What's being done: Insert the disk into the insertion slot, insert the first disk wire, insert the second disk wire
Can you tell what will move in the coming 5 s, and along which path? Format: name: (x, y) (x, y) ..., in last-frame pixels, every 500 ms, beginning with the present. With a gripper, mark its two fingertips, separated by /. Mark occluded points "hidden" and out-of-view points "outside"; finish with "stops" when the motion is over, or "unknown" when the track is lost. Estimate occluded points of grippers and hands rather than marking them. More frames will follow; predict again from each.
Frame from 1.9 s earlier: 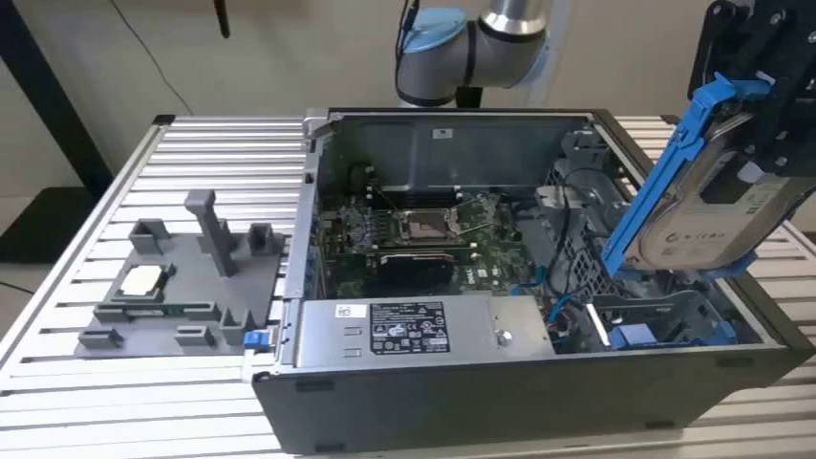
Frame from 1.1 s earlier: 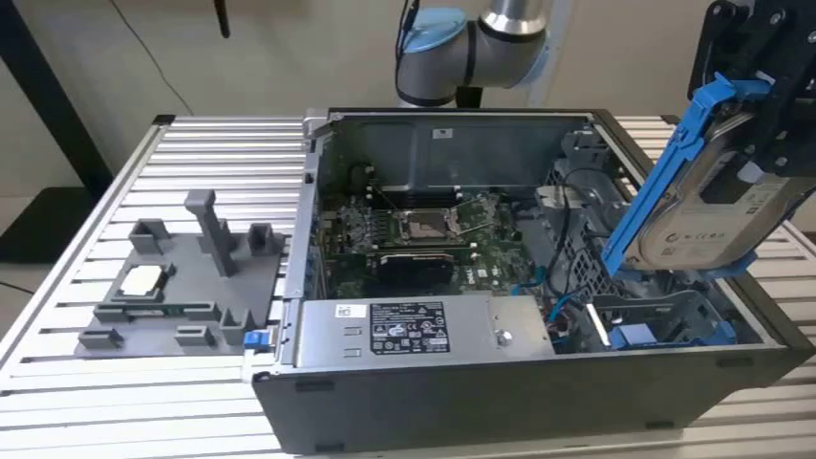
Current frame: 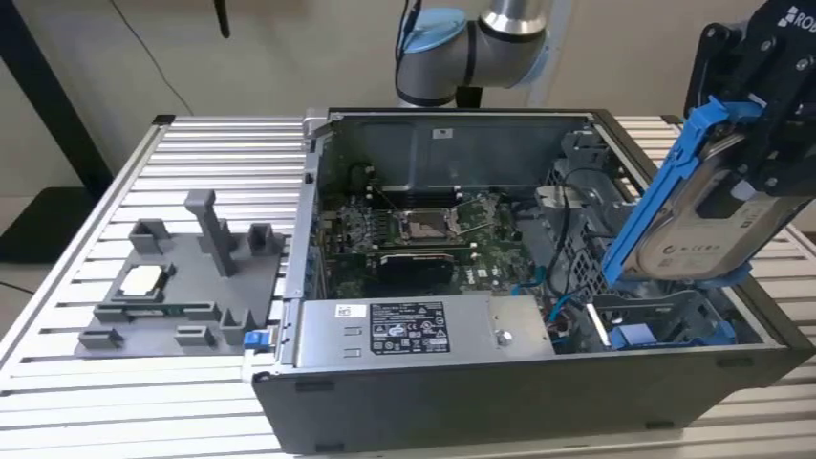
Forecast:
hard disk in blue caddy: (709, 201) (705, 211) (700, 220) (696, 229) (691, 238) (686, 247) (681, 255) (677, 263) (673, 270) (669, 277) (665, 284)
gripper: (690, 192)/(709, 214) (693, 201)/(713, 223) (695, 210)/(714, 232) (690, 219)/(708, 240) (683, 227)/(701, 249) (678, 235)/(695, 256) (676, 241)/(692, 263) (672, 248)/(688, 269) (667, 255)/(682, 276) (663, 261)/(677, 283) (664, 253)/(684, 282)

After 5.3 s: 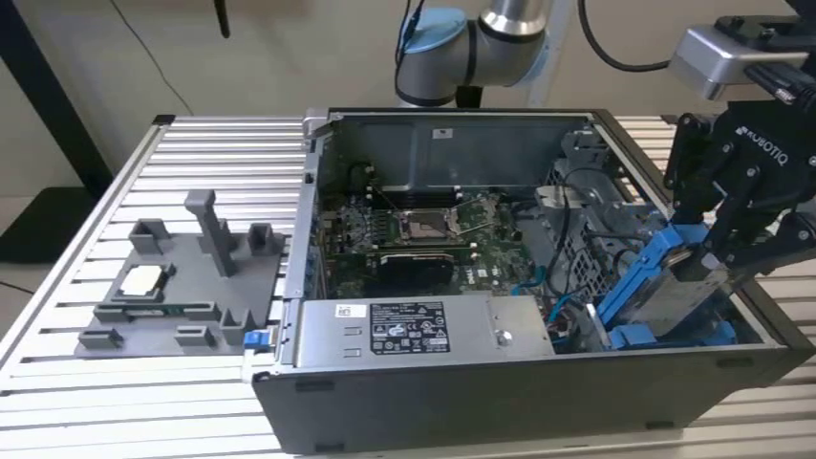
hard disk in blue caddy: (663, 288) (664, 285) (665, 282) (666, 280) (665, 283) (652, 319) (648, 325) stops
gripper: (668, 247)/(688, 276) (662, 238)/(687, 275) (656, 234)/(679, 270) (658, 238)/(672, 262) (659, 233)/(674, 259) (656, 225)/(679, 263) (656, 222)/(678, 259) (653, 221)/(673, 258) (647, 219)/(667, 255) (649, 227)/(664, 253) (653, 237)/(659, 247)

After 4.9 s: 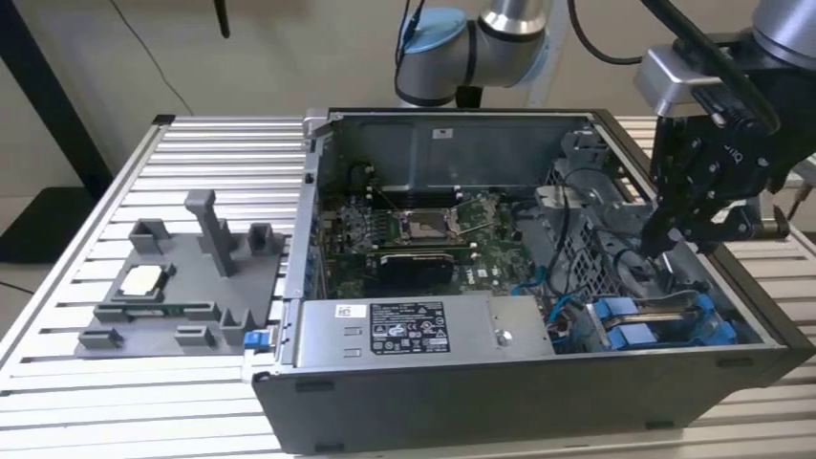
gripper: (653, 236)/(659, 247) (655, 243)/(660, 252) (661, 255)/(666, 264) (666, 265)/(671, 273) (678, 268)/(683, 277) (685, 273)/(690, 281) (683, 277)/(689, 286) (680, 279)/(686, 288) (683, 285)/(688, 293) stops

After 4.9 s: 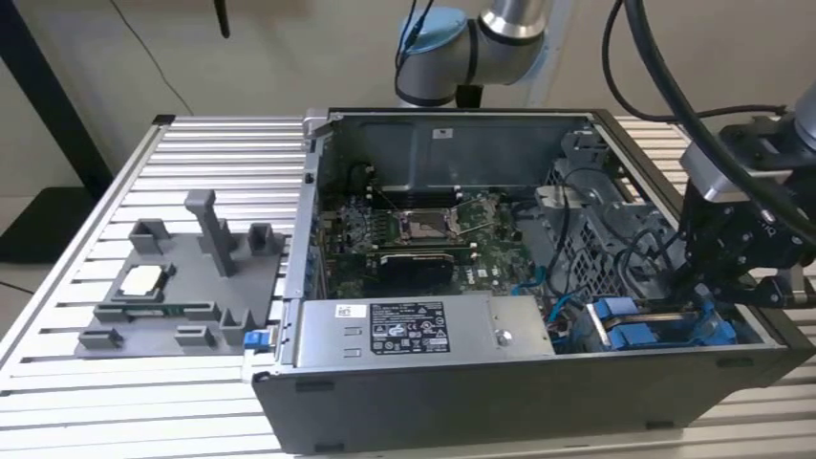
gripper: (680, 287)/(685, 296) (679, 288)/(684, 297) (677, 294)/(682, 302) (675, 288)/(684, 305) (679, 282)/(688, 298) (682, 277)/(692, 293) (684, 277)/(694, 293) (687, 273)/(697, 289) (694, 263)/(704, 280) (701, 253)/(712, 270) (703, 251)/(714, 268)

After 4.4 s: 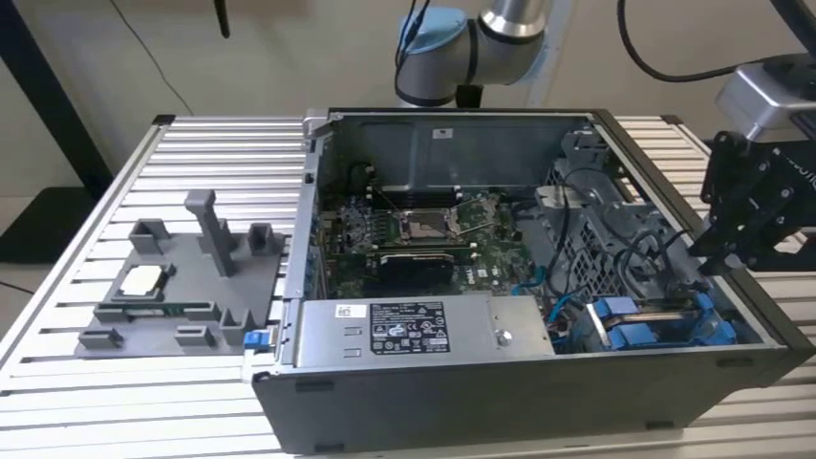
gripper: (701, 254)/(711, 271) (703, 251)/(714, 268) (703, 251)/(714, 268) (706, 251)/(717, 268) (705, 248)/(716, 265) (704, 244)/(714, 260) stops

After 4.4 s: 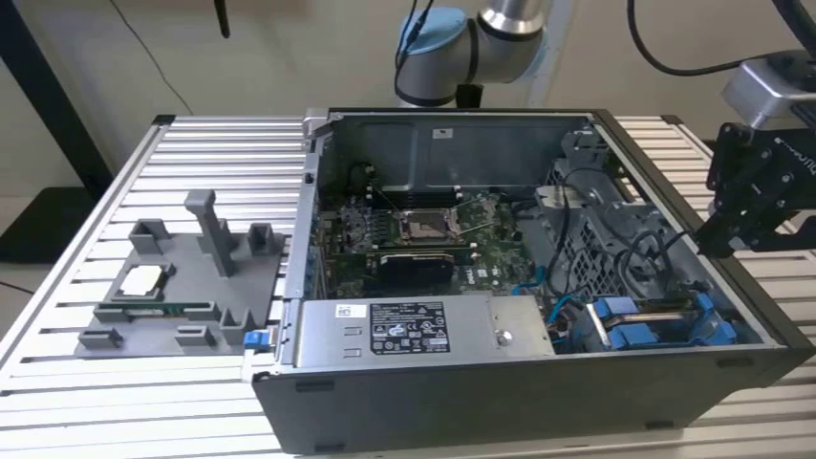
gripper: (706, 239)/(716, 254) (702, 239)/(712, 254) (705, 242)/(710, 249) (706, 243)/(709, 248) (706, 242)/(709, 247) (708, 237)/(712, 242) (708, 230)/(712, 235) (706, 225)/(710, 230) (702, 221)/(705, 226) (696, 217)/(700, 222) (689, 216)/(693, 221)

